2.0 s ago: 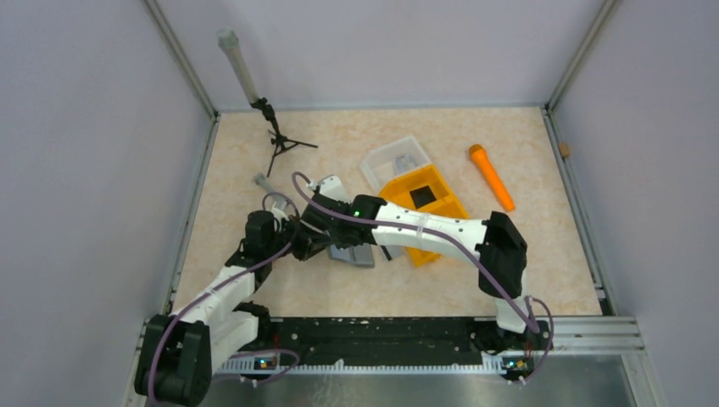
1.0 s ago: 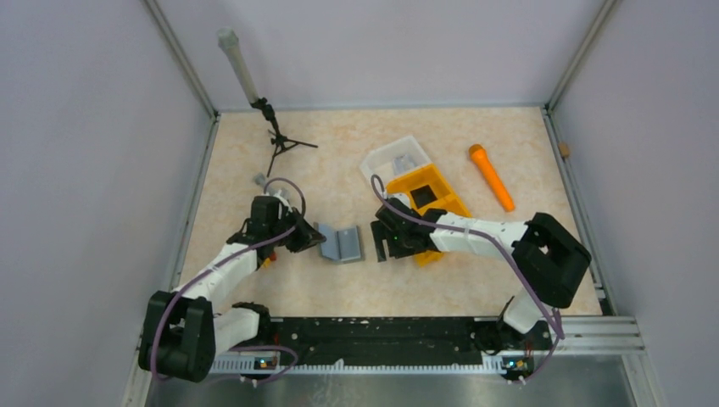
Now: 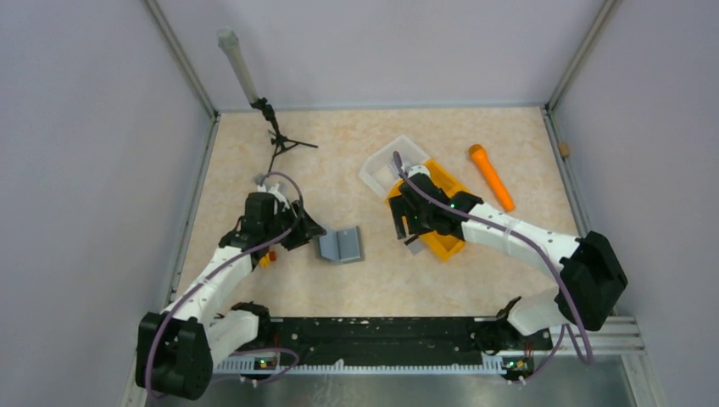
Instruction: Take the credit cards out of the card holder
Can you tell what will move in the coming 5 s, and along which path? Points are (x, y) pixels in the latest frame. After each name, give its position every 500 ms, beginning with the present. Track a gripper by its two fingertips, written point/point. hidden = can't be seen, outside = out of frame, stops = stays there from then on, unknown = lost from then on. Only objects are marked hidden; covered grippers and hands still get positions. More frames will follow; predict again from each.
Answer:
grey-blue card holder: (339, 244) (341, 240) (343, 237) (344, 233) (346, 230) (348, 226) (349, 222) (351, 219) stops
robot's left gripper: (313, 238)/(325, 231) (309, 247)/(327, 238) (322, 252)/(322, 252) (327, 230)/(327, 230) (333, 217)/(333, 217) (335, 216)/(335, 216) (336, 218)/(336, 218) (336, 219)/(336, 219) (338, 220)/(338, 220) (344, 224)/(344, 224) (345, 227)/(345, 227)
robot's right gripper: (399, 229)/(424, 222) (409, 238)/(434, 228) (383, 236)/(405, 229) (376, 229)/(396, 227) (386, 217)/(400, 218) (384, 208)/(389, 209) (382, 207)/(383, 207) (381, 208)/(381, 208) (377, 212)/(377, 212) (372, 216)/(373, 216) (372, 215)/(372, 216)

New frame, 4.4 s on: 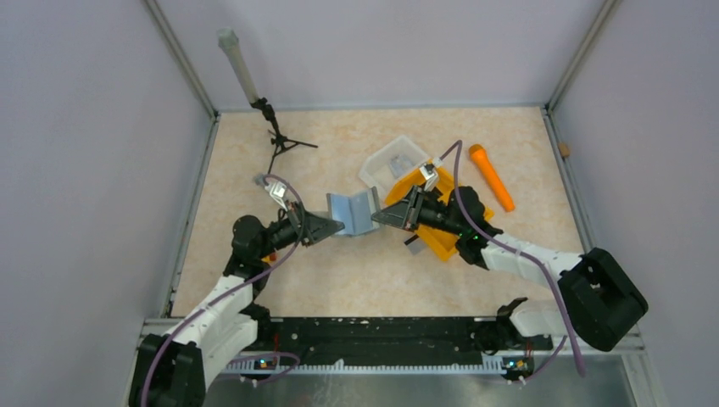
grey-blue card holder: (354, 212) (355, 216) (356, 219) (357, 223) (358, 226) (360, 229) (361, 233) (362, 236) (363, 240) (364, 243) (365, 246)
robot's left gripper: (343, 224)/(343, 224) (345, 227)/(345, 227) (347, 232)/(347, 232) (352, 260)/(352, 260) (351, 260)/(351, 260) (350, 260)/(350, 260) (350, 261)/(352, 260) (351, 260)/(356, 258) stops
robot's right gripper: (372, 216)/(373, 216) (372, 216)/(373, 216) (372, 220)/(373, 221) (378, 261)/(384, 262) (377, 247)/(395, 246) (351, 250)/(364, 252) (364, 258)/(365, 258) stops

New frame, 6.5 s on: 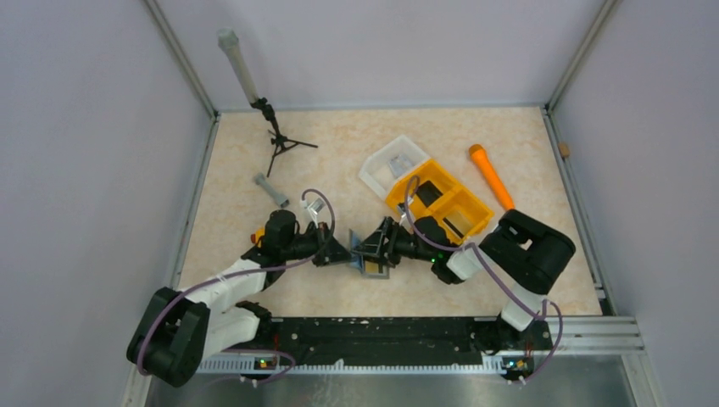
robot's left gripper: (356, 257)/(356, 257) (353, 262)/(353, 262) (352, 263)/(352, 263) (343, 267)/(343, 267) (325, 264)/(339, 260) (336, 251)/(338, 251) (351, 264)/(352, 264) (352, 268)/(353, 267) (354, 268)/(355, 267) (353, 260)/(354, 259) (351, 251)/(353, 249)
robot's right gripper: (353, 249)/(362, 256) (360, 251)/(370, 257) (369, 262)/(373, 264) (373, 266)/(373, 266) (374, 266)/(374, 266) (373, 267)/(373, 267) (371, 265)/(375, 266) (370, 265)/(374, 267) (369, 264)/(369, 264) (367, 260)/(367, 260) (366, 255)/(366, 255)

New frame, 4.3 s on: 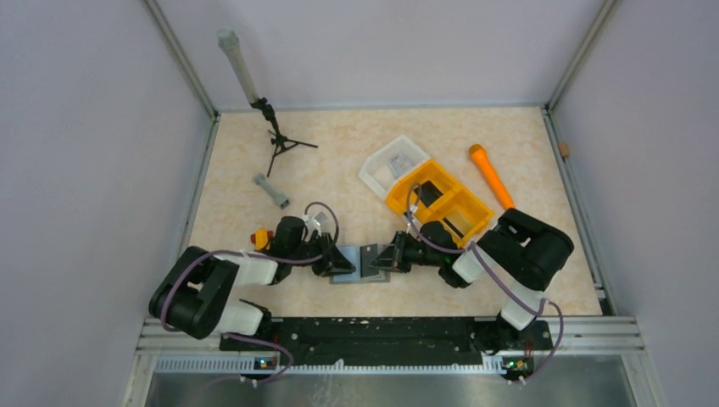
grey-blue card holder: (359, 264) (356, 260) (353, 256) (351, 253) (351, 250) stops
dark grey card: (370, 260) (367, 256) (365, 253) (363, 249) (362, 246) stops
robot's left gripper: (353, 269)/(355, 267) (352, 253)/(353, 252) (352, 252)/(354, 250) (354, 248)/(355, 247) (354, 245)/(355, 244) stops
robot's right gripper: (369, 263)/(369, 263) (367, 256)/(367, 256) (365, 254)/(365, 255) (363, 252)/(363, 252) (362, 250)/(362, 250) (360, 245)/(361, 247) (366, 240)/(367, 241) stops

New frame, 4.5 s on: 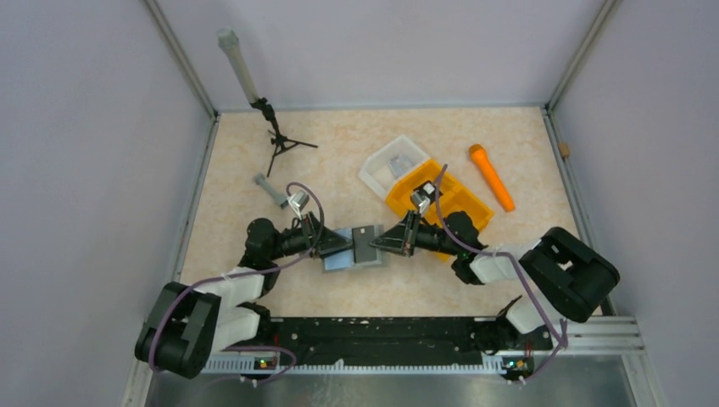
grey-blue card holder: (353, 248) (352, 246) (352, 245) (352, 247) (353, 250) (352, 248) (352, 247) (362, 266) stops
robot's left gripper: (352, 243)/(352, 241) (352, 240)/(352, 239) (351, 240)/(351, 239) (351, 242)/(351, 241) (350, 246)/(350, 244) (352, 246)/(352, 244) (352, 244)/(352, 244) (351, 249)/(351, 249) (350, 263)/(350, 263) (325, 268)/(339, 262) (315, 272)/(336, 264)
robot's right gripper: (369, 242)/(369, 242) (367, 239)/(367, 240) (365, 239)/(365, 239) (365, 241)/(365, 241) (368, 242)/(368, 242) (366, 241)/(366, 241) (365, 240)/(365, 240) (368, 247)/(370, 251) (373, 267)/(377, 271) (359, 258)/(375, 257) (372, 263)/(394, 261)

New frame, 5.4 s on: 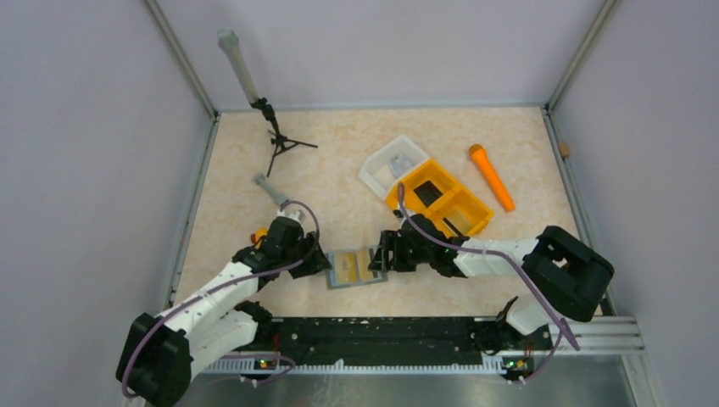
grey-blue card holder: (357, 268) (361, 266) (370, 256) (379, 241) (383, 230) (381, 230) (379, 232) (373, 241) (364, 270) stops
robot's left gripper: (318, 270)/(330, 266) (337, 273)/(338, 273) (321, 260)/(343, 254) (319, 239)/(332, 231) (335, 231)/(337, 225) (349, 235)/(349, 232) (353, 234)/(352, 232) (354, 241)/(354, 241) (345, 267)/(345, 267) (343, 269)/(343, 269) (349, 265)/(349, 265)
robot's right gripper: (370, 267)/(386, 267) (367, 268)/(375, 270) (377, 259)/(379, 260) (394, 237)/(395, 238) (395, 237)/(395, 237) (393, 235)/(393, 235) (392, 237)/(393, 238) (379, 252)/(382, 254) (385, 260)/(400, 261) (373, 267)/(374, 267) (361, 270)/(362, 270)

